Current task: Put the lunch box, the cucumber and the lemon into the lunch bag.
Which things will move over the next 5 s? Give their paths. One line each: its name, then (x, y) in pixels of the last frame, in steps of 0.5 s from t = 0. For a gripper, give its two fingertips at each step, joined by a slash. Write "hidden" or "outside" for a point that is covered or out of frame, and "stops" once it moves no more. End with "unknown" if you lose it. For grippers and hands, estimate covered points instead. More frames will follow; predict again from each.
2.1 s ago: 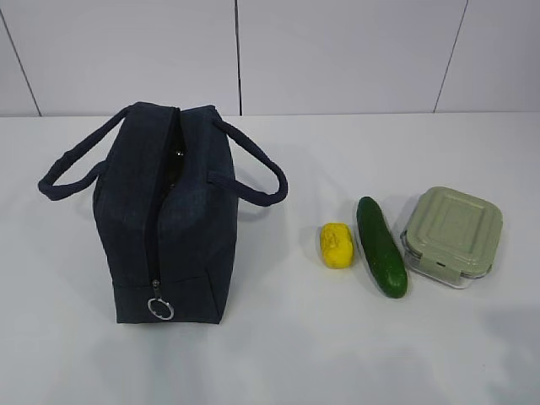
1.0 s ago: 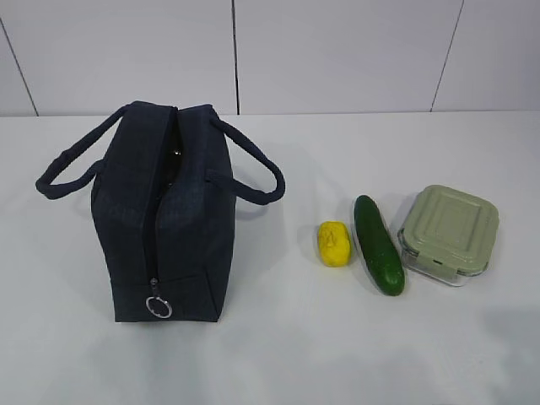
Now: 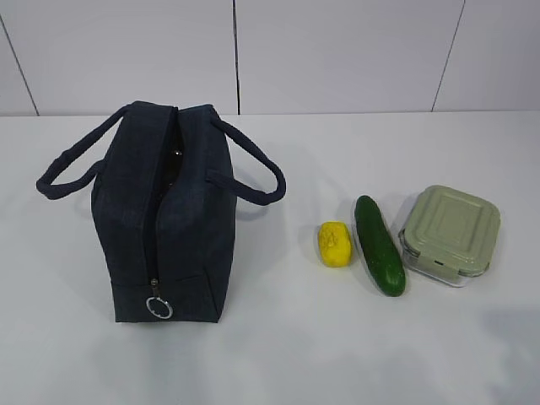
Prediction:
robot's right gripper: outside outside outside outside (495, 260)/(538, 279) (501, 214)/(531, 243) outside outside (536, 214)/outside (520, 232)/(530, 267) (495, 224)/(507, 255)

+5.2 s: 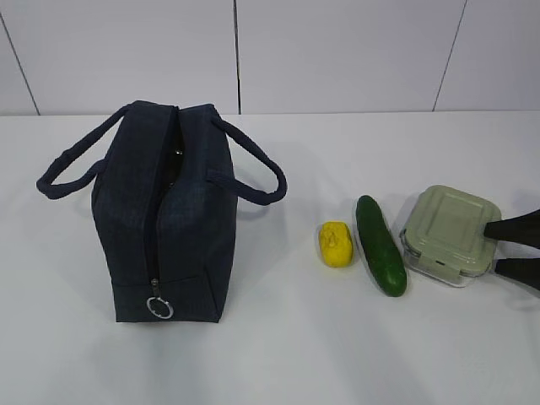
green-lidded lunch box: (451, 235) (451, 235) (448, 235) (447, 235) (447, 235) (447, 235) (446, 234) (444, 234) (442, 233) stops
robot's right gripper: (491, 235)/(502, 267) (486, 231)/(496, 262) (464, 232)/(475, 261) (464, 232)/(475, 261) (464, 232)/(475, 262) (464, 232)/(475, 261) (465, 233)/(474, 260) (465, 234)/(473, 258) stops

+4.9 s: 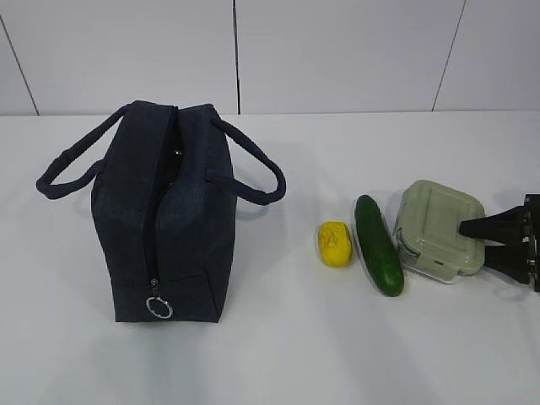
green-lidded lunch box: (440, 231) (440, 231) (440, 231) (444, 233) (447, 236) (447, 237) (447, 238) (449, 234) (451, 230) (451, 225) (451, 221)
robot's right gripper: (465, 234)/(472, 255) (465, 235)/(472, 256) (465, 236)/(472, 257) (468, 236)/(476, 258) (473, 234)/(481, 255) (472, 236)/(481, 258) (472, 237)/(481, 258) (473, 236)/(482, 258) (477, 229)/(485, 249) (477, 229)/(485, 249) (479, 220)/(488, 241)

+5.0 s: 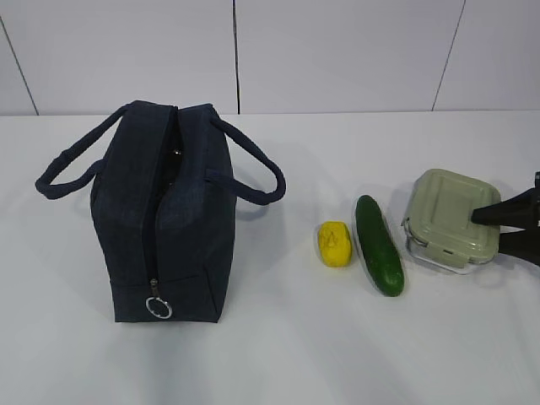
dark blue lunch bag: (164, 211) (164, 211) (164, 211) (164, 211) (164, 211) (164, 211) (164, 211) (165, 209) (172, 183) (174, 160) (166, 160)
green-lidded lunch box: (451, 220) (437, 222) (445, 202) (420, 175) (395, 149) (363, 117) (307, 76) (266, 78) (251, 76) (246, 90) (235, 127)
robot's left gripper: outside outside outside outside outside outside (39, 140)/(65, 129) (120, 156)/(141, 148) (143, 119)/(144, 119) (167, 75)/(168, 75) (188, 78)/(189, 78)
robot's right gripper: (478, 220)/(487, 241) (463, 221)/(472, 242) (470, 201)/(479, 222) (482, 170)/(491, 192) (458, 153)/(467, 175) (389, 114)/(396, 138) (333, 72)/(340, 98) (297, 72)/(305, 99) (281, 76)/(292, 103) (281, 97)/(292, 121) (263, 132)/(274, 155)

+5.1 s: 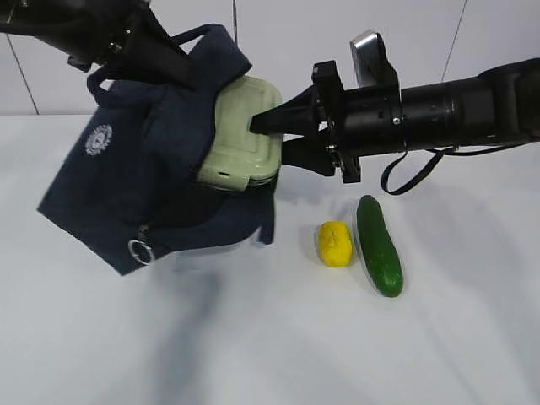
dark blue lunch bag: (165, 160) (182, 169) (199, 178) (214, 186) (218, 189) (221, 190) (219, 190) (208, 190) (196, 190) (192, 189) (186, 186)
green-lidded lunch box: (233, 133) (233, 147) (233, 160) (234, 173) (235, 183) (234, 194) (229, 202) (215, 204) (196, 207) (184, 212) (177, 214)
robot's left gripper: (195, 80)/(196, 80) (221, 88)/(221, 87) (244, 101)/(244, 101) (252, 117)/(252, 117) (255, 120)/(256, 119) (255, 119)/(255, 119) (255, 119)/(255, 119) (227, 122)/(227, 121) (187, 149)/(187, 149) (171, 147)/(171, 147) (149, 140)/(149, 140)
robot's right gripper: (255, 126)/(266, 150) (245, 136)/(257, 159) (243, 162)/(255, 183) (245, 170)/(258, 190) (245, 180)/(257, 199) (244, 178)/(257, 200) (238, 168)/(250, 192) (230, 164)/(240, 187) (225, 143)/(238, 165) (260, 167)/(282, 181) (354, 198)/(386, 202)

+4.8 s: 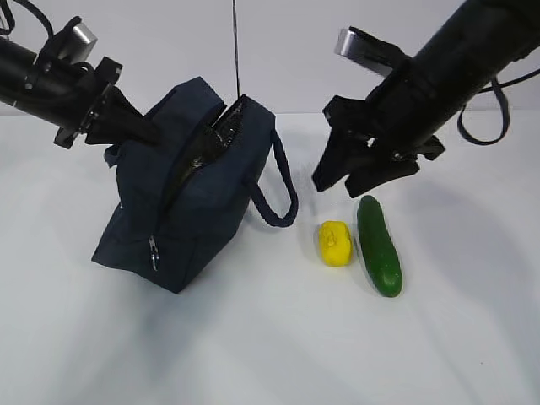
dark blue lunch bag: (187, 186) (185, 186) (182, 186) (181, 186) (180, 186) (180, 186) (177, 188) (176, 188) (175, 189) (180, 187) (182, 181)
green-lidded lunch box: (178, 213) (175, 214) (173, 214) (172, 215) (171, 215) (170, 215) (167, 217) (167, 217) (165, 218) (170, 215) (173, 209)
green cucumber: (379, 246) (379, 246) (379, 246) (379, 246) (379, 246) (379, 246) (385, 250) (386, 234) (356, 215) (247, 103) (224, 123)
robot's left gripper: (159, 142)/(159, 141) (145, 140)/(145, 139) (145, 140)/(145, 140) (144, 142)/(145, 141) (144, 143)/(144, 143) (144, 144)/(144, 143) (142, 147)/(142, 146) (141, 150)/(141, 150) (137, 151)/(138, 151) (145, 139)/(145, 139) (156, 110)/(157, 110)
robot's right gripper: (312, 183)/(340, 190) (376, 195)/(409, 196) (367, 208)/(411, 208) (353, 223)/(393, 224) (356, 239)/(397, 239) (359, 250)/(395, 251) (366, 254)/(393, 254) (366, 238)/(394, 239) (334, 213)/(361, 218) (230, 92)/(248, 118) (207, 107)/(223, 133)

